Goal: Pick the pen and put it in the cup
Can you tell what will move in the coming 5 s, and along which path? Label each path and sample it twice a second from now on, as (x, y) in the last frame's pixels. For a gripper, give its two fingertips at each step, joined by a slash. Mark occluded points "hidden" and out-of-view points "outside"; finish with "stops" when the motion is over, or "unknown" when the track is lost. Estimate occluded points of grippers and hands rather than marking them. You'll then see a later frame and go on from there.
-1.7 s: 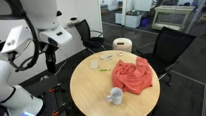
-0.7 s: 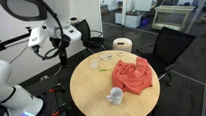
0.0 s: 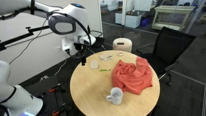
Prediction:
gripper: (84, 65)/(81, 57) (95, 64)/(91, 57) (99, 64)/(97, 58) (101, 66)/(99, 60) (102, 67)/(101, 62) (102, 68)/(101, 62) (104, 69)/(102, 63) (108, 70)/(106, 65) (109, 71)/(108, 66) (109, 71)/(108, 66) (109, 72)/(108, 68)

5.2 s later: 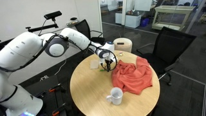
green pen: (105, 70) (105, 70) (104, 65) (102, 65) (99, 65) (98, 66) (102, 66) (107, 68) (108, 72) (105, 74) (108, 78)
gripper: (108, 71)/(108, 69) (108, 70)/(108, 69) (108, 65)/(108, 65) (106, 64)/(106, 64) (103, 65)/(103, 65) (103, 66)/(103, 65) (106, 66)/(106, 66) (111, 68)/(111, 67) (111, 73)/(112, 72) (106, 74)/(107, 73) (107, 76)/(109, 75)

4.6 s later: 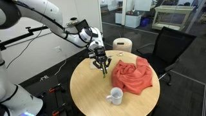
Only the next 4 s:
green pen: (105, 74) (109, 78) (114, 82) (118, 85) (119, 88) (118, 91) (118, 95) (117, 97) (117, 97)
gripper: (105, 74)/(106, 73) (109, 76)/(110, 76) (115, 82)/(117, 81) (119, 84)/(120, 83) (121, 86)/(122, 85) (121, 88)/(122, 88) (119, 91)/(122, 90) (115, 91)/(124, 88) (115, 85)/(125, 81)

